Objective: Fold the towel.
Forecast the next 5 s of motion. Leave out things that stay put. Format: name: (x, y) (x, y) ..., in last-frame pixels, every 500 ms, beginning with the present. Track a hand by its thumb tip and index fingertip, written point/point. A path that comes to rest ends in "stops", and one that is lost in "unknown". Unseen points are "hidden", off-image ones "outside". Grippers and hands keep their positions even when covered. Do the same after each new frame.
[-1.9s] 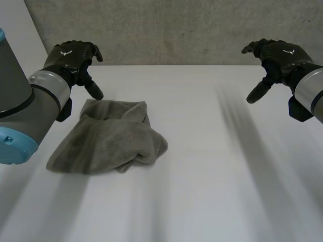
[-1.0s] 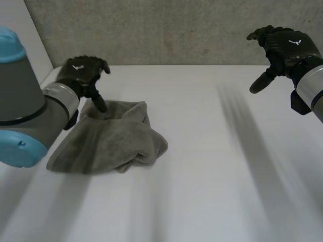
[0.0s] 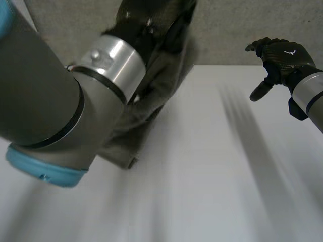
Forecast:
gray towel: (141, 98) (145, 124) (140, 125) (171, 71) (154, 117) (151, 154) (161, 159) (162, 154) (166, 156) (173, 161) (176, 157)
left robot hand: (177, 48)/(184, 33) (132, 71)/(135, 59) (116, 71)/(119, 60) (92, 30)/(97, 19) (94, 71)/(99, 60) (95, 121)/(99, 111) (92, 144)/(94, 134) (88, 139)/(91, 129) (87, 140)/(90, 130) (89, 144)/(92, 134) (90, 136)/(92, 127)
right robot hand: (253, 98)/(247, 49) (226, 133)/(214, 88) (176, 162)/(170, 126) (203, 65)/(199, 48) (199, 115)/(185, 83) (197, 147)/(179, 108) (205, 138)/(190, 108) (213, 128)/(202, 113) (223, 132)/(214, 123) (237, 146)/(226, 135) (247, 144)/(236, 132)

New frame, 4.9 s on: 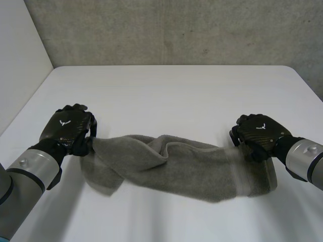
gray towel: (178, 166) (170, 122) (164, 101) (162, 112) (159, 122) (156, 123) (156, 123) (158, 126) (160, 128) (161, 131) (163, 133)
left robot hand: (90, 147)/(93, 138) (86, 92)/(88, 82) (84, 76)/(87, 65) (83, 118)/(90, 103) (83, 148)/(92, 130) (83, 136)/(90, 119) (78, 140)/(80, 130) (74, 131)/(77, 121) (70, 122)/(73, 112) (69, 116)/(71, 105) (76, 125)/(80, 103)
right robot hand: (247, 158)/(236, 145) (245, 91)/(236, 79) (245, 65)/(236, 54) (246, 101)/(238, 92) (247, 130)/(240, 123) (246, 133)/(240, 126) (248, 130)/(241, 123) (249, 122)/(242, 114) (250, 114)/(242, 105) (251, 109)/(242, 98) (249, 117)/(236, 98)

